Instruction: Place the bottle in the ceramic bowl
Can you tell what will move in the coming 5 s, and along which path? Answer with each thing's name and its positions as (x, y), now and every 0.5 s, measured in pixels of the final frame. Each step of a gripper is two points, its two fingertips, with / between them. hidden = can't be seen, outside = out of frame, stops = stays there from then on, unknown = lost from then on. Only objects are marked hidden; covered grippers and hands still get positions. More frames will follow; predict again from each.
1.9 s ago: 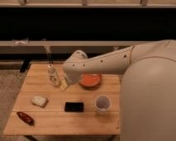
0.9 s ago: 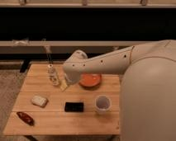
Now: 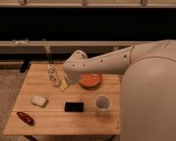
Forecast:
robot's right gripper: (63, 90)/(79, 80) (63, 90)/(79, 80) (63, 88)/(79, 78) (62, 83)/(75, 72) (61, 79)/(73, 69) (61, 73)/(70, 63) (61, 73)/(67, 62) (60, 77)/(65, 64) (57, 79)/(62, 65) (54, 79)/(58, 66) (52, 81)/(55, 67)

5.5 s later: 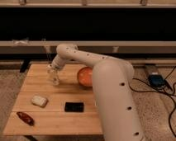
small white labeled bottle: (54, 76) (54, 76) (59, 71) (66, 67) (73, 64) (76, 61) (80, 62) (83, 64) (85, 67) (87, 69) (88, 71)
robot's right gripper: (49, 81)/(52, 69) (50, 77)/(51, 73) (55, 71)/(55, 70) (63, 66)/(64, 65) (72, 62)/(72, 61) (74, 59)/(75, 59) (79, 59)/(80, 59) (81, 62)/(82, 61) (82, 66)/(82, 65) (83, 67)/(83, 66) (84, 69)/(85, 68)

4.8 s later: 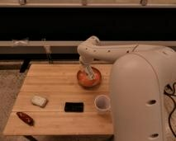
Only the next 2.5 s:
small white labeled bottle: (88, 70) (88, 71) (88, 71) hidden (86, 75) (86, 75)
robot's right gripper: (84, 68)/(84, 67) (82, 71)/(84, 68) (79, 76)/(87, 65) (78, 78)/(87, 65) (80, 78)/(88, 65) (80, 76)/(89, 64)

